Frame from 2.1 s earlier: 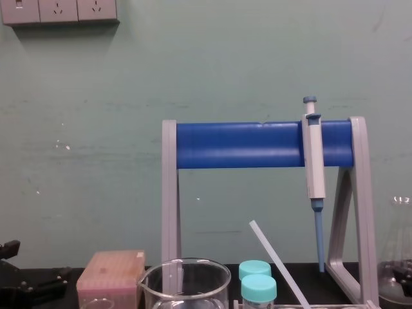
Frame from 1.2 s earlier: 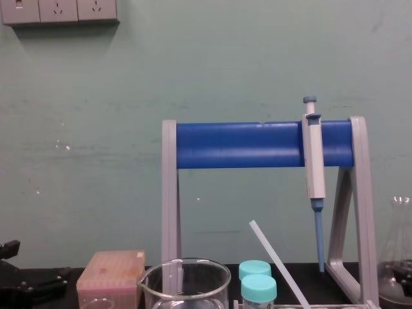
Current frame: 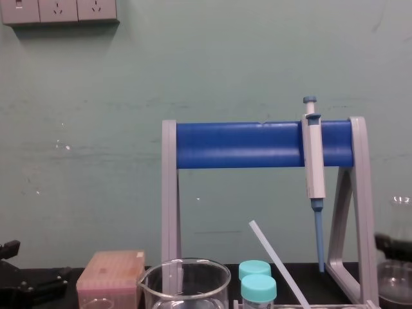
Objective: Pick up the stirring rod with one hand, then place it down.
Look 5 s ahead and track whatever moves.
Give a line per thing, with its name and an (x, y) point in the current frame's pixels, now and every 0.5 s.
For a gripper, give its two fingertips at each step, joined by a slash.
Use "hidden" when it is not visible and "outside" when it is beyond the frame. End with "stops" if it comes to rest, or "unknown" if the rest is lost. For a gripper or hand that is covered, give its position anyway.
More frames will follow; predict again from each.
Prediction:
white stirring rod: (303, 302) (303, 302) (303, 302) (303, 302) (303, 302) (303, 302) (303, 302) (303, 291) (316, 238) (360, 165) (394, 144)
right black gripper: (376, 241)/(396, 245) (294, 209)/(330, 203) (252, 232)/(286, 220) (231, 252)/(266, 233) (225, 253)/(260, 235) (231, 250)/(256, 236) (241, 245)/(250, 241) (247, 231)/(251, 228) (272, 169)/(277, 166) (331, 91)/(337, 87) (370, 71)/(376, 69)

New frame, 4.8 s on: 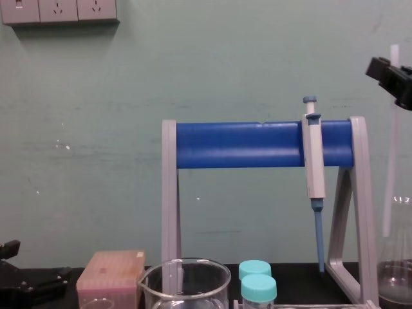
white stirring rod: (393, 141) (396, 148) (397, 153) (395, 154) (394, 154) (393, 156) (380, 170) (353, 201) (339, 222) (329, 245) (319, 268)
right black gripper: (369, 68)/(375, 65) (371, 76)/(377, 74) (370, 80)/(377, 79) (368, 82)/(375, 80) (368, 83)/(374, 80) (366, 84)/(372, 82) (350, 95)/(356, 92) (319, 120)/(324, 116) (304, 144)/(308, 140) (291, 168)/(296, 164) (278, 193)/(283, 189)

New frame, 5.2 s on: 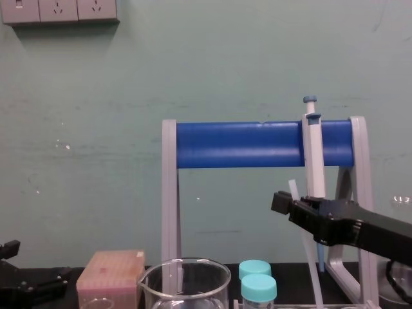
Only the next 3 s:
white stirring rod: (315, 277) (317, 290) (316, 291) (310, 295) (305, 301) stops
right black gripper: (273, 203)/(278, 199) (273, 217)/(277, 213) (272, 218)/(278, 214) (265, 219)/(280, 211) (264, 221)/(290, 210) (318, 233)/(345, 225) (377, 243)/(400, 246)

